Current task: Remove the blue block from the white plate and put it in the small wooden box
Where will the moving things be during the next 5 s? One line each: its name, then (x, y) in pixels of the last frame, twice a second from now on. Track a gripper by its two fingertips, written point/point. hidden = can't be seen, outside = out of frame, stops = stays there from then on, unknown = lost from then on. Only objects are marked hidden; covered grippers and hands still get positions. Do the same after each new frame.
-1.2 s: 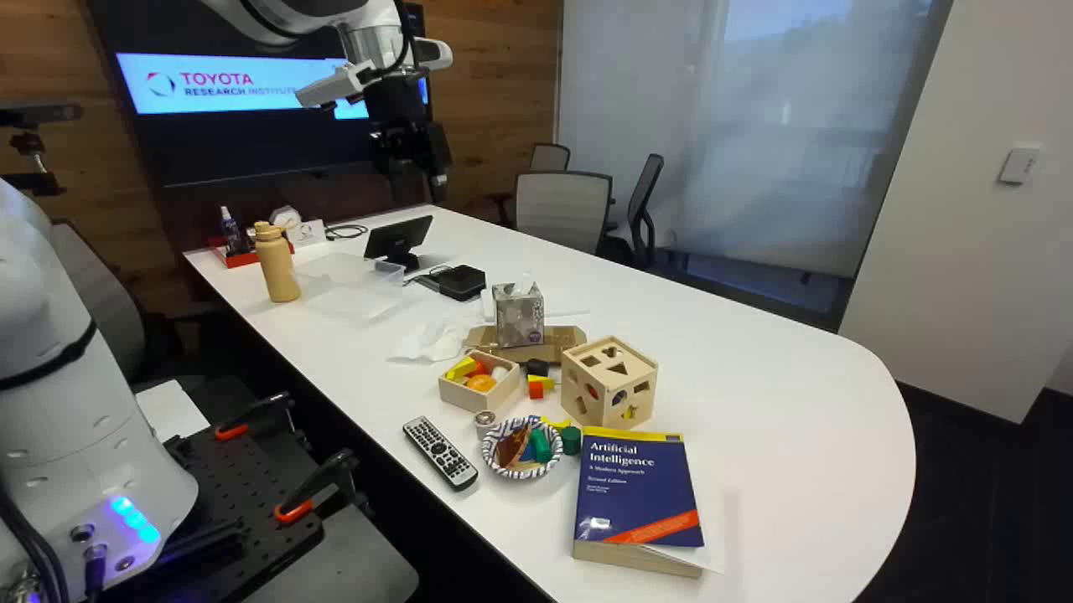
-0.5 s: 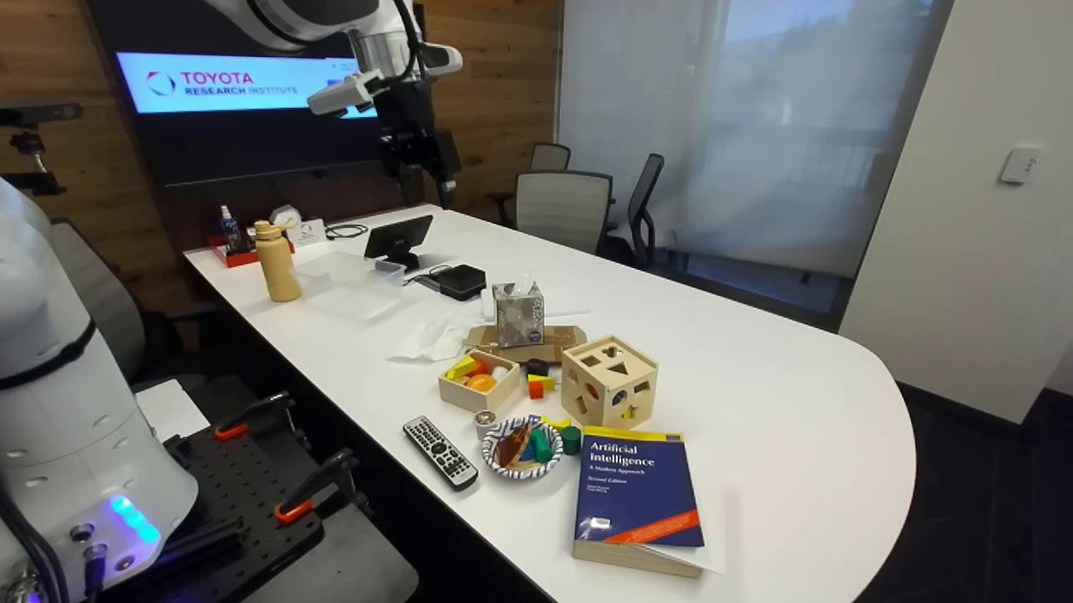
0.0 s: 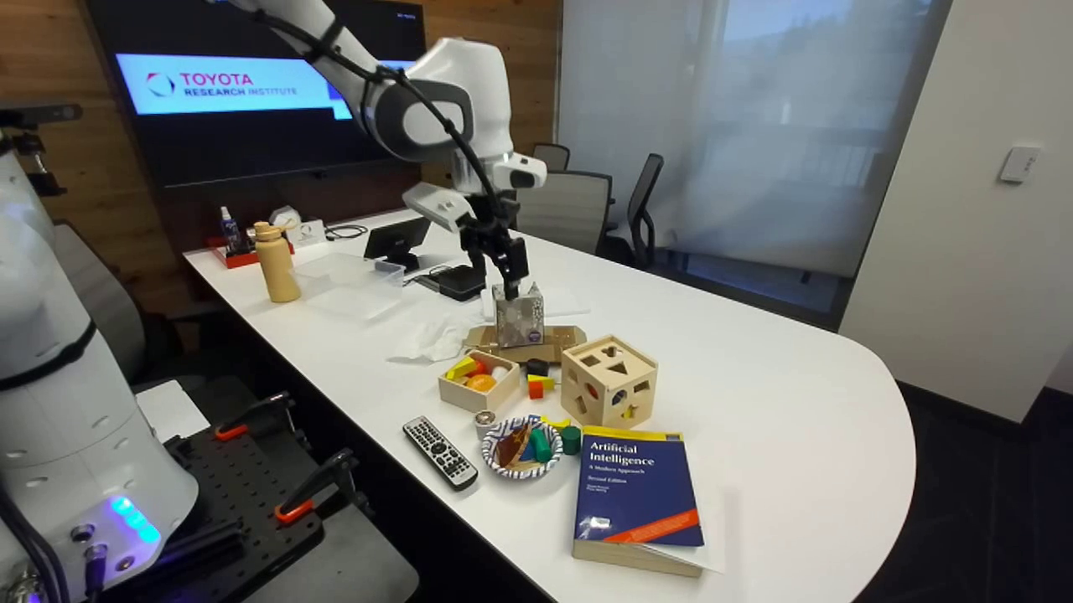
gripper: (513, 297)/(482, 278) (545, 373)/(520, 346) (561, 424)/(538, 392) (535, 444)/(518, 410) (523, 449)/(510, 414) (519, 453)/(509, 418) (522, 455)/(512, 422) (528, 452)/(515, 421) (524, 455)/(514, 429) (521, 452)/(512, 430) (526, 441)/(517, 421)

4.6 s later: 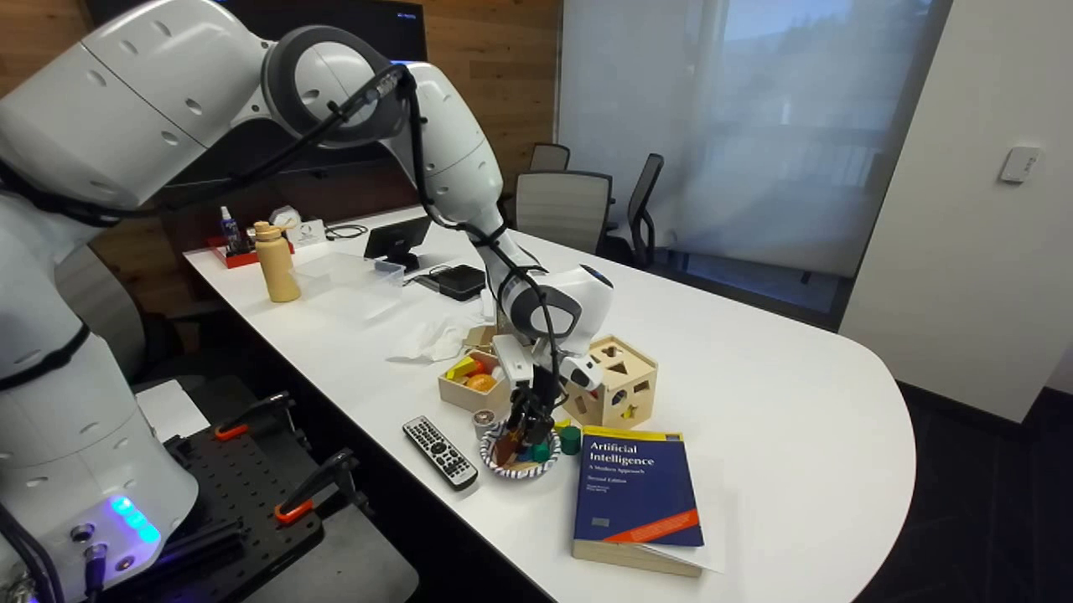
blue block: (525, 446) (525, 425) (526, 393) (518, 365) (496, 350) (487, 356) (487, 361) (488, 364) stops
gripper: (520, 452)/(512, 430) (528, 436)/(518, 415) (537, 401)/(526, 382) (522, 367)/(507, 351) (504, 351)/(484, 338) (497, 361)/(475, 349) (499, 366)/(477, 354) (500, 367)/(478, 356) (508, 368)/(477, 353) (521, 355)/(488, 339) (563, 305)/(528, 290)

